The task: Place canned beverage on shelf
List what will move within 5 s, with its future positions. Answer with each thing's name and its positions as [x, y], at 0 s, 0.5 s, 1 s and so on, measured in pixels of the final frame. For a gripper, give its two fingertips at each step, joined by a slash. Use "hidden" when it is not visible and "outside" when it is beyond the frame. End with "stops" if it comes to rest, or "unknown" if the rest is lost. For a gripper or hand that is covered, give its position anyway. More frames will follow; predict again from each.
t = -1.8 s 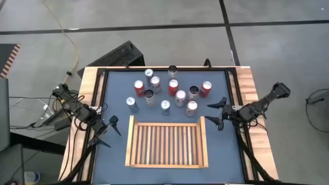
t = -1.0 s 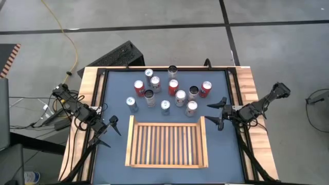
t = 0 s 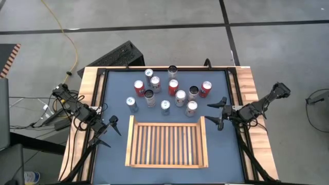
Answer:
robot's left gripper: [120, 136]/[110, 147] [120, 136]/[111, 147] [116, 133]/[106, 145] [110, 138]/[99, 149] [114, 116]/[104, 129] [115, 101]/[111, 113] [115, 100]/[111, 112] [117, 102]/[113, 114] stops
robot's right gripper: [205, 115]/[207, 105] [205, 111]/[208, 101] [206, 104]/[209, 98] [206, 100]/[210, 95] [213, 88]/[218, 82] [214, 76]/[224, 69] [209, 82]/[218, 76] [204, 87]/[212, 79] [203, 88]/[211, 79] [202, 90]/[209, 82] [204, 89]/[209, 84]

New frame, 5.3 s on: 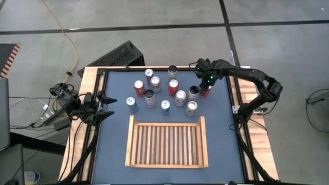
red soda can: [206, 89] hidden [189, 65] [157, 91] [147, 115] [147, 128] [144, 130] stops
robot's right gripper: [205, 89]/[209, 84] [204, 77]/[209, 71] [187, 67]/[192, 60] [152, 99]/[153, 89] [151, 122]/[149, 113] [153, 131]/[147, 124] [149, 132]/[144, 126] stops

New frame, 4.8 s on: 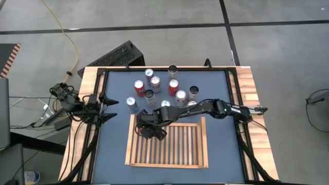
robot's right gripper: [149, 132]/[143, 124] [149, 134]/[141, 126] [145, 131]/[139, 120] [143, 131]/[143, 119] [140, 126]/[140, 114] [141, 90]/[143, 78] [134, 85]/[136, 74] [135, 85]/[137, 73] [134, 86]/[136, 75] [135, 87]/[136, 77] [140, 81]/[140, 70]

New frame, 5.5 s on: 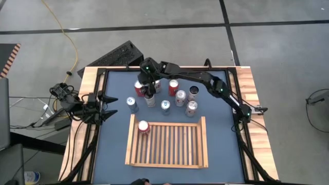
tall silver can with black lid: [150, 99] [144, 101] [142, 109] stops

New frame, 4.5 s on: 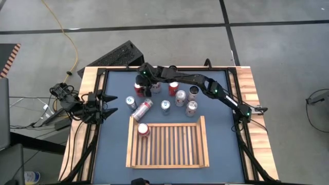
red soda can: [140, 89] [142, 83] [147, 84] [162, 113] [156, 137] [148, 146] [144, 147] stops
robot's right gripper: [138, 91]/[138, 81] [139, 88]/[140, 81] [146, 78]/[151, 70] [163, 109]/[169, 102] [150, 139]/[156, 132] [141, 145]/[148, 138] [140, 149]/[145, 141] [139, 147]/[143, 138] stops

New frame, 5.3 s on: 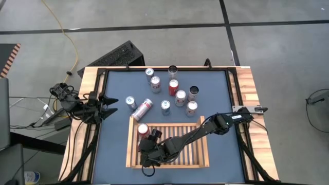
robot's right gripper: [140, 149]/[144, 140] [139, 150]/[143, 139] [139, 150]/[144, 139] [139, 152]/[144, 139] [147, 154]/[152, 141] [147, 161]/[147, 161] [143, 156]/[143, 156] [140, 148]/[140, 148] [135, 148]/[135, 148] [153, 147]/[153, 147] [150, 143]/[150, 143]

